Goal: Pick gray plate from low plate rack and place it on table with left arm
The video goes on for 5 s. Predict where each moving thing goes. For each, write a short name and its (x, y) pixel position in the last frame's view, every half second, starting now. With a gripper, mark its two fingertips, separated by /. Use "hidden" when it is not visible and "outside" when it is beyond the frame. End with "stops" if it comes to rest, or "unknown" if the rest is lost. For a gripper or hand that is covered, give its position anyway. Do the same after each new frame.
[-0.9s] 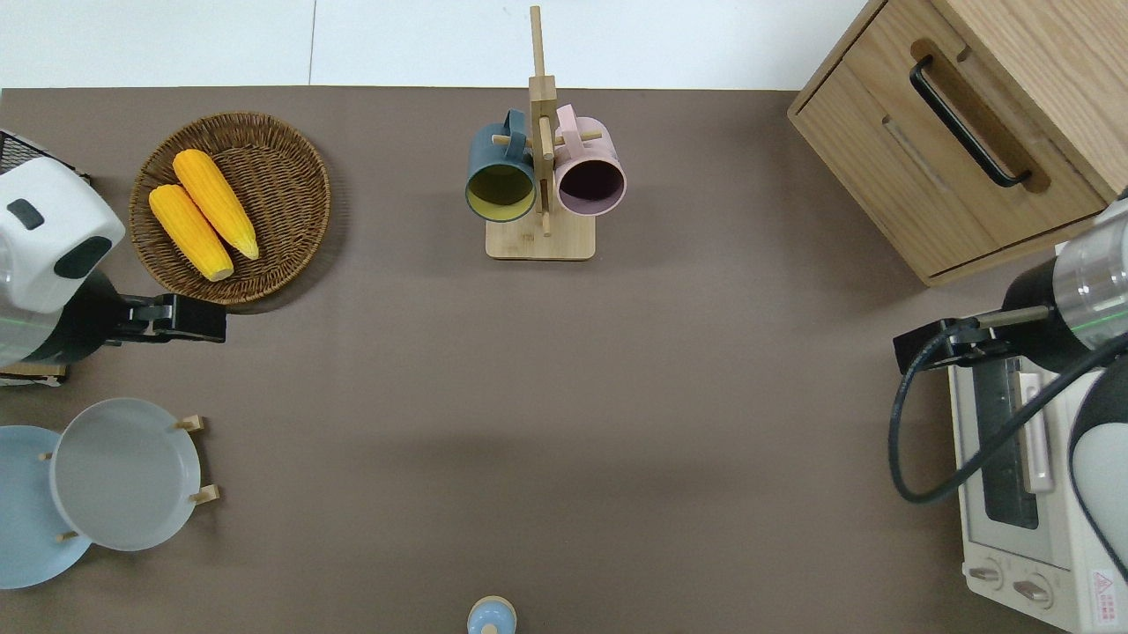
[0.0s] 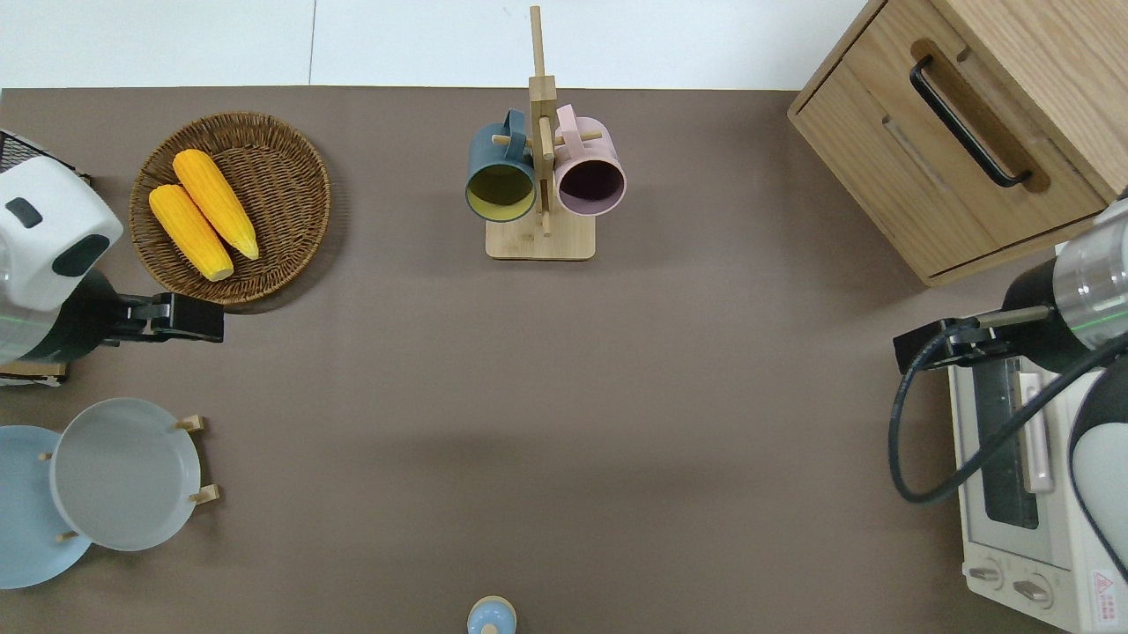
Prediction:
gray plate: (125, 474) (125, 474) (125, 474) (125, 474) (125, 474) (125, 474) (125, 474) (125, 474) (125, 474) (118, 467) (83, 468)
robot's left gripper: (218, 332)/(121, 337) (217, 364)/(122, 369) (223, 421)/(130, 427) (216, 458)/(122, 465) (129, 454)/(32, 474) (83, 459)/outside (99, 459)/(9, 485) (105, 473)/(20, 497) (108, 481)/(54, 496) (81, 477)/(66, 481) (37, 478)/(22, 482)

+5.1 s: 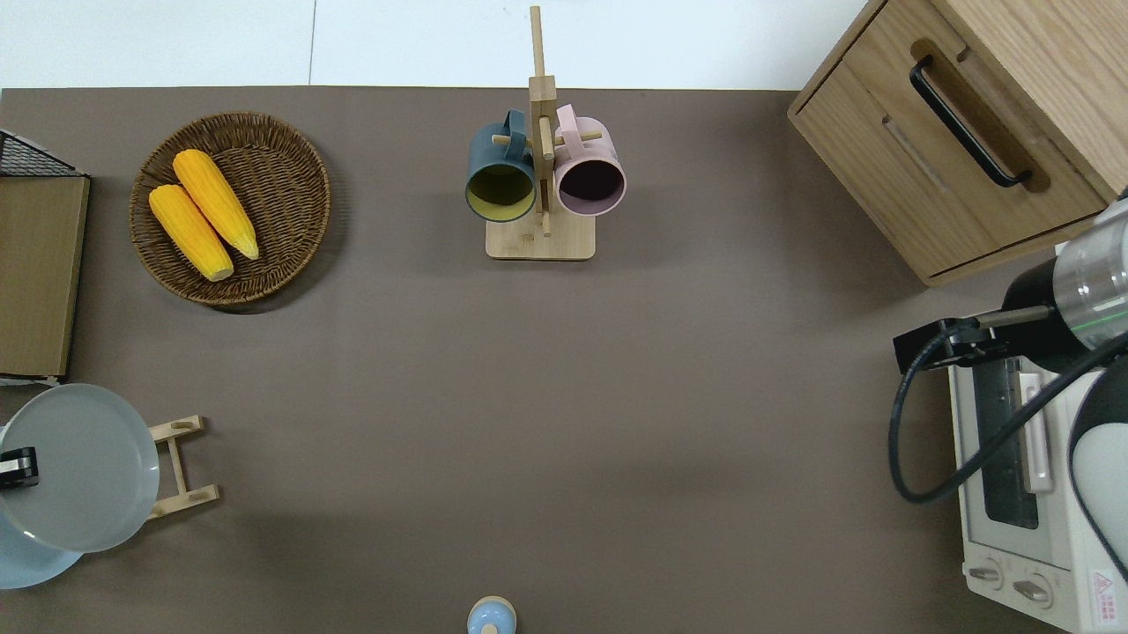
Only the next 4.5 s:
gray plate: (78, 468) (160, 450) (275, 432) (329, 427) (352, 439) (357, 438) stops
robot's left gripper: (33, 478)/(17, 482) (114, 455)/(100, 457) (235, 432)/(223, 433) (293, 422)/(284, 422) (318, 434)/(310, 433) (329, 437)/(319, 437) (328, 431)/(304, 429) (260, 402)/(217, 400) (197, 354)/(115, 355) (173, 333)/(81, 331)

